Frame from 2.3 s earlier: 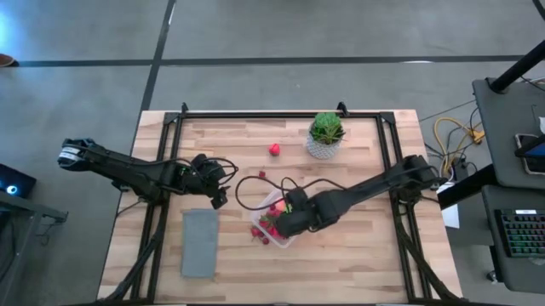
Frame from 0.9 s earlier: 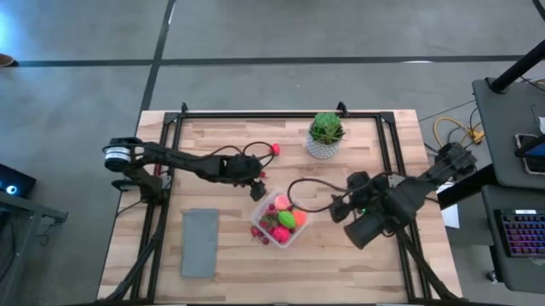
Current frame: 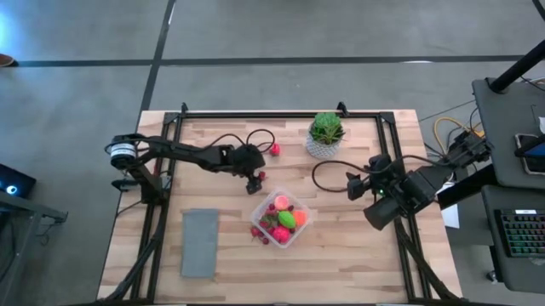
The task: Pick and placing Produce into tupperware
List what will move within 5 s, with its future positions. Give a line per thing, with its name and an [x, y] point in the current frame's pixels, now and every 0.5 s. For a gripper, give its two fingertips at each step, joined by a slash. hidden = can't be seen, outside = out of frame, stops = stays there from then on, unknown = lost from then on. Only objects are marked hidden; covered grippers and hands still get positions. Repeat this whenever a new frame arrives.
small red strawberry: [261, 175] [261, 175] [261, 175] [264, 174] [265, 197] [270, 212] [272, 216] stops
robot's left gripper: [259, 165]/[264, 178] [263, 169]/[267, 181] [262, 171]/[265, 178] [263, 170]/[265, 174] [268, 199]/[268, 203] [270, 216]/[272, 223] [261, 215]/[263, 227] [245, 224]/[250, 236] [249, 225]/[254, 237] stops
robot's right gripper: [347, 172]/[363, 166] [347, 173]/[363, 166] [347, 174]/[364, 167] [347, 174]/[364, 167] [349, 182]/[365, 172] [350, 183]/[365, 174] [347, 187]/[363, 177] [343, 190]/[357, 179] stops

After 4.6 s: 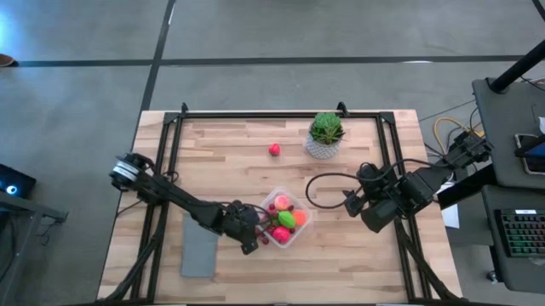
small red strawberry: [255, 231] [255, 231] [254, 230] [251, 225] [260, 221] [269, 217] [271, 216] [272, 215] stops
robot's left gripper: [253, 224]/[258, 235] [253, 227]/[256, 235] [250, 231]/[252, 237] [254, 219]/[255, 225] [270, 221]/[271, 229] [254, 229]/[255, 240] [255, 233]/[259, 242] [263, 236]/[267, 243] [264, 228]/[268, 235] [262, 228]/[266, 236] [261, 229]/[264, 235]

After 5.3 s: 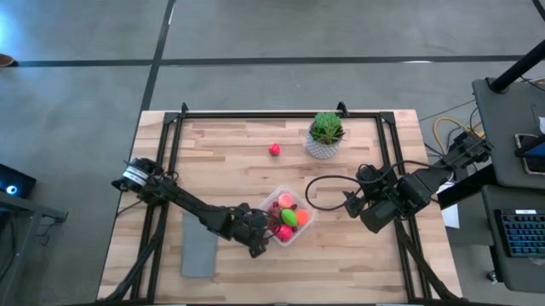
dark red grape: hidden hidden [261, 226] [274, 216] [275, 218] [275, 218] [275, 218] [275, 218] [275, 218] [276, 218] [279, 217]
robot's left gripper: [262, 230]/[263, 233] [263, 231]/[264, 234] [259, 226]/[260, 230] [273, 217]/[275, 225] [259, 235]/[260, 249] [264, 246]/[264, 258] [265, 238]/[266, 249] [266, 237]/[267, 248] stops

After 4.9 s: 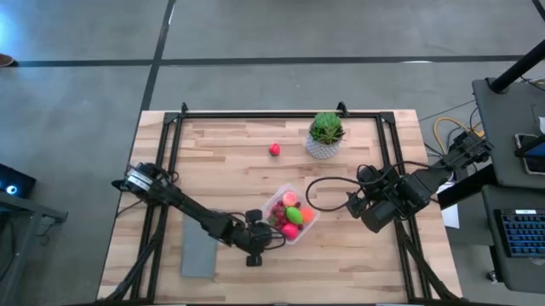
dark red grape: hidden hidden [273, 222] [277, 213] [280, 208] stops
robot's left gripper: [268, 238]/[268, 245] [267, 238]/[267, 243] [266, 236]/[266, 240] [278, 212]/[279, 218] [245, 192]/[251, 205] [221, 177]/[226, 188] [211, 169]/[216, 178] stops
robot's right gripper: [347, 192]/[361, 180] [348, 192]/[362, 179] [348, 192]/[362, 179] [346, 194]/[360, 182] [320, 173]/[333, 163] [282, 161]/[295, 155] [268, 150]/[279, 140] [270, 153]/[280, 142] stops

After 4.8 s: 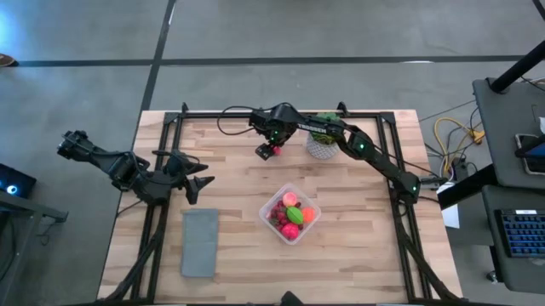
large red strawberry: [276, 150] [278, 157] [279, 165] [281, 173] [295, 204] hidden [300, 204] stops
robot's left gripper: [208, 167]/[214, 177] [208, 167]/[214, 177] [208, 167]/[214, 177] [211, 168]/[217, 178] [220, 174]/[226, 183] [224, 179]/[230, 189] [219, 173]/[218, 186] [209, 169]/[207, 183] [198, 162]/[197, 173] [206, 169]/[206, 179] [212, 173]/[211, 181]
robot's right gripper: [270, 153]/[278, 146] [272, 152]/[279, 145] [275, 153]/[281, 147] [281, 170]/[287, 162] [290, 211]/[293, 200] [292, 207]/[296, 189] [331, 180]/[333, 157] [339, 187]/[332, 168] [335, 163]/[329, 150] [340, 157]/[333, 146] [349, 175]/[339, 165]

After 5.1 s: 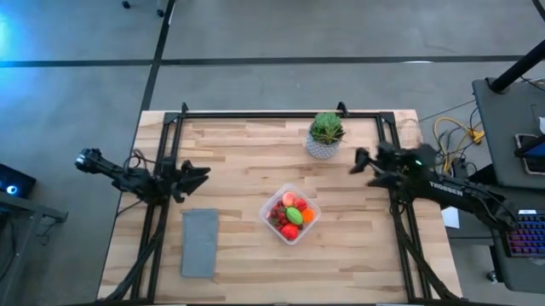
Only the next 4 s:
robot's left gripper: [212, 173]/[211, 180] [216, 170]/[217, 177] [217, 172]/[219, 178] [217, 174]/[220, 181] [219, 179]/[220, 190] stops
robot's right gripper: [361, 181]/[347, 171] [367, 184]/[352, 172] [351, 197]/[341, 182] [346, 199]/[338, 185] stops

